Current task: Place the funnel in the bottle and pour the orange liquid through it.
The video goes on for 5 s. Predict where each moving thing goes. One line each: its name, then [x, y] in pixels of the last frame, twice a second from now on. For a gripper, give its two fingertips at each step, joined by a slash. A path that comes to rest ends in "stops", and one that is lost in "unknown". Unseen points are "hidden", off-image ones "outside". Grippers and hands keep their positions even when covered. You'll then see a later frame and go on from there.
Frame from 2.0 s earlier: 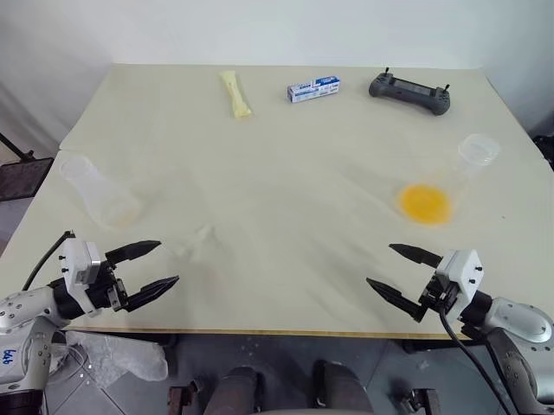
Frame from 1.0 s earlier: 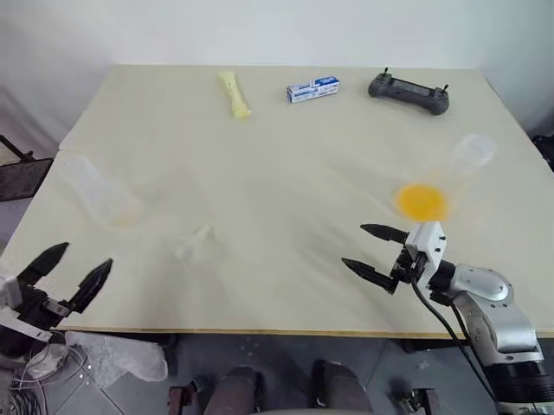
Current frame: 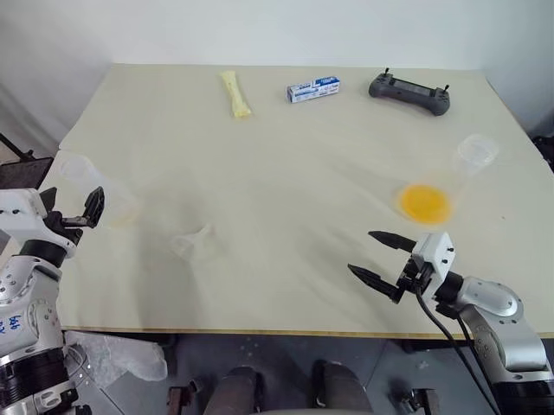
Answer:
small translucent conical flask: [101, 194] [102, 193] [135, 173] [220, 159] [315, 195] [323, 216] [315, 218] stops
left gripper: [56, 188]/[100, 187] [63, 173]/[104, 173] [111, 148]/[141, 153] [217, 127]/[235, 145] [327, 163]/[330, 191] [336, 185]/[339, 214] [331, 185]/[334, 224] [330, 184]/[336, 223] [321, 179]/[328, 218] [269, 175]/[276, 211] [163, 202]/[181, 232]
right gripper: [368, 233]/[347, 265] [367, 231]/[347, 262] [369, 227]/[347, 259] [372, 228]/[351, 262] [379, 239]/[358, 279] [389, 242]/[366, 282] [392, 244]/[368, 283] [399, 233]/[373, 272] [400, 229]/[375, 269] [400, 229]/[376, 267] [396, 226]/[375, 265]

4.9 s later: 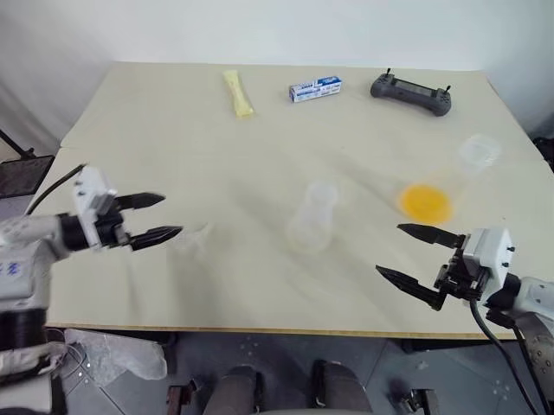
clear plastic funnel: [195, 239] [195, 239] [194, 235] [213, 202] [261, 167] [296, 151] [298, 173] [307, 182] [316, 183] [323, 185] [325, 187]
left gripper: [165, 198]/[183, 228] [153, 220]/[173, 247] [179, 219]/[187, 230] [209, 190]/[213, 195] [255, 154]/[261, 161] [295, 138]/[300, 145] [299, 157]/[303, 167] [311, 165]/[314, 177] [320, 163]/[318, 179] [322, 126]/[318, 160] [276, 150]/[275, 188]
right gripper: [396, 227]/[376, 265] [392, 223]/[372, 263] [398, 228]/[376, 267] [401, 228]/[378, 266] [403, 228]/[380, 266] [406, 231]/[380, 268] [406, 230]/[377, 266] [403, 232]/[374, 267] [405, 235]/[375, 270] [418, 231]/[384, 266] [475, 231]/[426, 248]

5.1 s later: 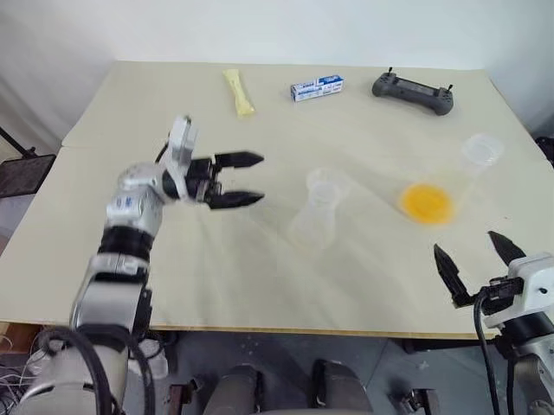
large clear plastic bottle: [449, 182] [449, 182] [449, 182] [451, 179] [434, 163] [405, 140] [402, 131] [401, 126] [399, 123] [396, 121] [398, 113]
left gripper: [264, 158]/[264, 195] [267, 205]/[269, 246] [267, 207]/[272, 248] [268, 205]/[275, 246] [269, 196]/[275, 236] [271, 190]/[275, 228] [277, 191]/[278, 229] stops
right gripper: [489, 231]/[435, 244] [531, 201]/[473, 205] [507, 170]/[459, 174] [495, 152]/[453, 153] [466, 135]/[427, 141] [409, 111]/[375, 139] [365, 116]/[351, 158] [354, 127]/[351, 170] [349, 132]/[351, 174] [342, 136]/[348, 175] [344, 133]/[352, 171]

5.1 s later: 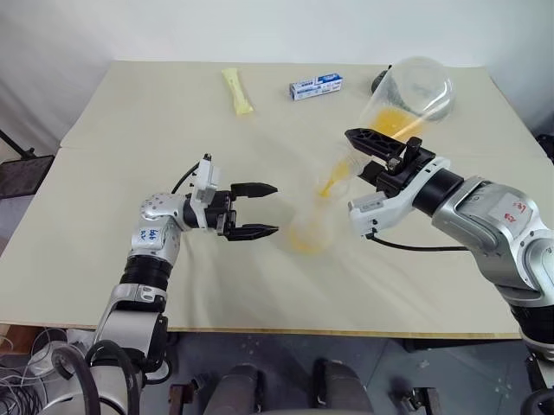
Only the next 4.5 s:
large clear plastic bottle: [399, 112] [397, 112] [398, 101] [394, 98] [391, 94] [389, 99] [406, 129] [423, 159] [428, 174] [423, 177]
left gripper: [278, 190]/[279, 228] [280, 188]/[280, 227] [280, 189]/[280, 228] [280, 188]/[281, 227] [281, 184]/[282, 224] [280, 184]/[281, 225] [276, 183]/[277, 224] [272, 182]/[273, 223] [270, 180]/[273, 220] [271, 177]/[276, 216]
right gripper: [345, 132]/[353, 169] [343, 134]/[353, 170] [341, 129]/[352, 165] [339, 130]/[351, 165] [336, 130]/[349, 163] [342, 133]/[353, 163] [394, 137]/[384, 155] [447, 140]/[414, 147] [473, 136]/[430, 140] [482, 120]/[435, 130]

